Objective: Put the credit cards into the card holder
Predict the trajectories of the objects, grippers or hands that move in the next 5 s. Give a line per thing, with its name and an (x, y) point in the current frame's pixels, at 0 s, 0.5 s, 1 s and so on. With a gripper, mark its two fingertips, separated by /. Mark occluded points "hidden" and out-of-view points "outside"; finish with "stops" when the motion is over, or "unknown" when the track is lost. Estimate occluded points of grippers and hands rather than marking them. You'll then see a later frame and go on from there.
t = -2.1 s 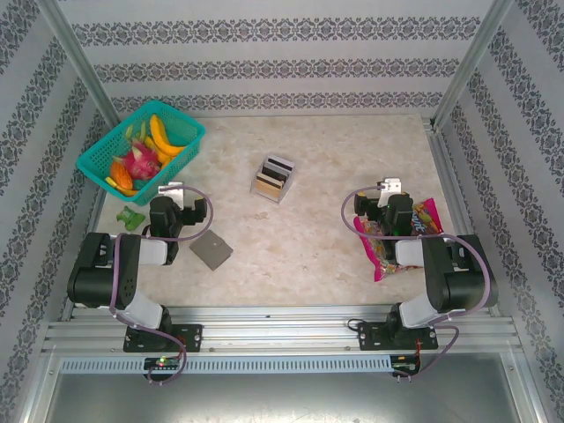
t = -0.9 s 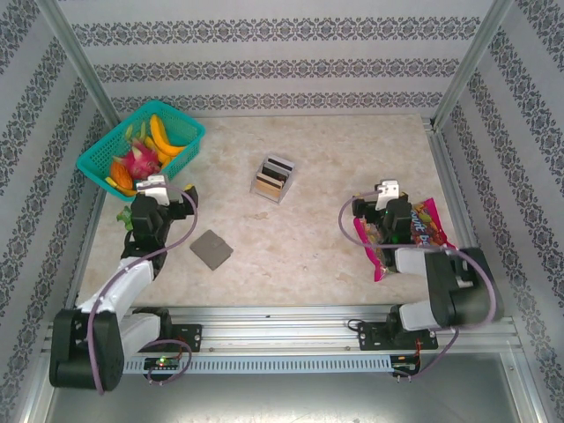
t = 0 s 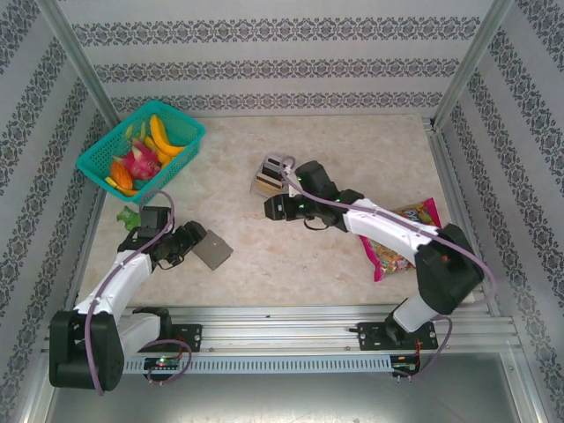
grey card holder wallet: (211, 249) (215, 248) (230, 246) (251, 243) (268, 240) (269, 239) (270, 236) stops
robot's left gripper: (187, 250)/(203, 235) (199, 265)/(210, 255) (228, 252)/(229, 251) (249, 250)/(253, 249) (251, 246)/(259, 241) (258, 242)/(265, 238) (264, 235)/(266, 234) stops
robot's right gripper: (266, 210)/(278, 208) (252, 217)/(264, 216) (255, 222)/(267, 222) (276, 230)/(286, 231) (279, 233)/(283, 233) (281, 239)/(284, 239) (278, 233)/(283, 233) (271, 230)/(279, 231) (275, 233)/(280, 233) (296, 235)/(301, 234) (288, 232)/(295, 232)

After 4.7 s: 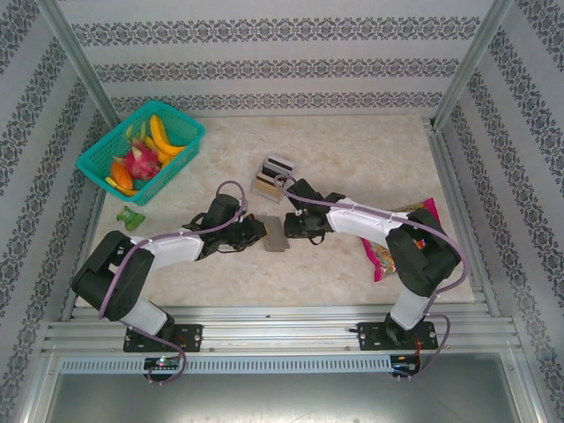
robot's left gripper: (266, 233)/(267, 233) (267, 233)/(268, 233) (257, 239)/(268, 232) (255, 231)/(269, 222) (254, 232)/(259, 229) (283, 217)/(287, 215) (281, 234)/(285, 232) (280, 234)/(285, 232) (269, 233)/(275, 230) (261, 244)/(265, 242) (257, 214)/(269, 206)
robot's right gripper: (291, 231)/(299, 231) (289, 234)/(294, 234) (289, 224)/(290, 224) (279, 219)/(279, 219) (297, 224)/(297, 224) (310, 232)/(310, 232) (309, 225)/(313, 227) (292, 224)/(292, 224) (296, 231)/(296, 231) (294, 236)/(295, 236) (296, 179)/(307, 181)

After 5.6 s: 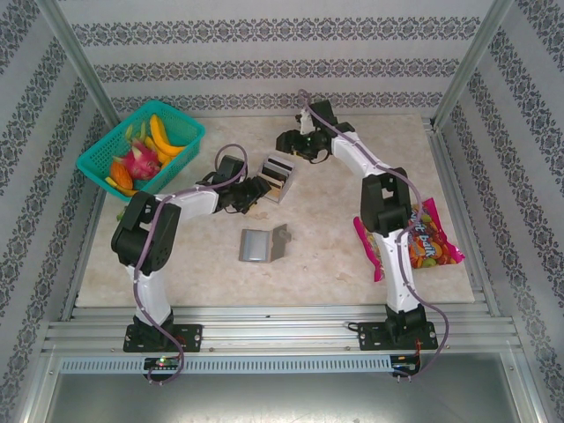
clear plastic card stand: (273, 179) (274, 180) (277, 186) (287, 197) (304, 212) stops
pale credit card with black stripe: (280, 165) (280, 167) (285, 175) (297, 188) (315, 204) stops
robot's left gripper: (256, 202)/(268, 191) (258, 200)/(269, 188) (259, 201)/(267, 192) (271, 208)/(278, 202) (286, 222)/(293, 217) stops
robot's right gripper: (278, 148)/(292, 153) (273, 162)/(285, 169) (277, 172)/(287, 178) (292, 191)/(303, 197) (316, 191)/(333, 194) (314, 200)/(331, 198) (316, 201)/(333, 198) (318, 199)/(330, 195) (320, 197)/(326, 195) (318, 193)/(320, 192) (316, 194)/(316, 194)

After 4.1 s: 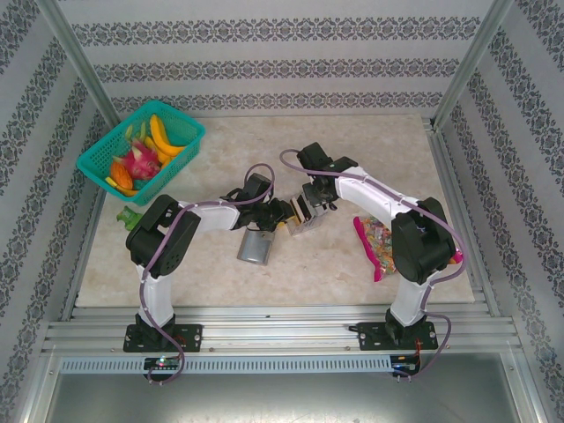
robot's right gripper: (320, 197)/(325, 195) (317, 192)/(319, 191) (315, 194)/(315, 194) (312, 194)/(312, 194) (311, 194)/(311, 194) (315, 199)/(316, 199) (316, 197)/(317, 197) (317, 197)/(317, 197) (310, 197)/(321, 195) (309, 197)/(326, 198) (301, 201)/(314, 203)

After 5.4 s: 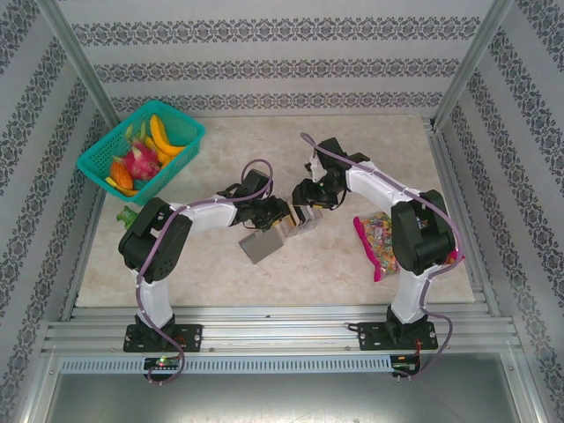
pale credit card with black stripe: (310, 205) (310, 205) (310, 205) (310, 205) (310, 205) (310, 205) (310, 205) (312, 203) (315, 196) (317, 188) (309, 194)
robot's right gripper: (296, 204)/(310, 206) (298, 203)/(309, 205) (300, 202)/(307, 203) (301, 201)/(306, 202) (300, 201)/(309, 202) (301, 204)/(309, 205) (301, 202)/(308, 203) (304, 201)/(307, 201) (313, 196)/(314, 196) (318, 186)/(318, 186) (308, 199)/(308, 199)

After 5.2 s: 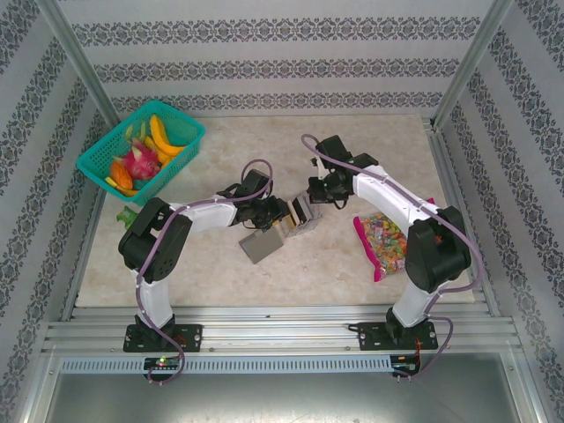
grey card holder wallet: (261, 244) (261, 244) (262, 245) (269, 250) (281, 256) (295, 257) (296, 257) (295, 257) (291, 258) stops
pale credit card with black stripe: (311, 197) (319, 198) (309, 206) (310, 209) (318, 221) (331, 226) (328, 234) (314, 249) (303, 252) (300, 253) (299, 253)
robot's left gripper: (281, 220)/(288, 215) (273, 213)/(285, 206) (244, 236)/(261, 228) (263, 251)/(272, 248) (292, 256)/(302, 255) (316, 255)/(323, 256) (292, 259)/(298, 259) (275, 260)/(287, 258) (266, 270)/(279, 263) (264, 266)/(275, 259) (261, 270)/(271, 264)
robot's right gripper: (316, 198)/(316, 198) (321, 196)/(322, 196) (306, 204)/(306, 204) (310, 206)/(310, 206) (321, 218)/(321, 218) (334, 218)/(334, 218) (329, 230)/(330, 230) (317, 246)/(317, 246) (309, 252)/(309, 252) (306, 249)/(306, 249) (306, 247)/(306, 247)

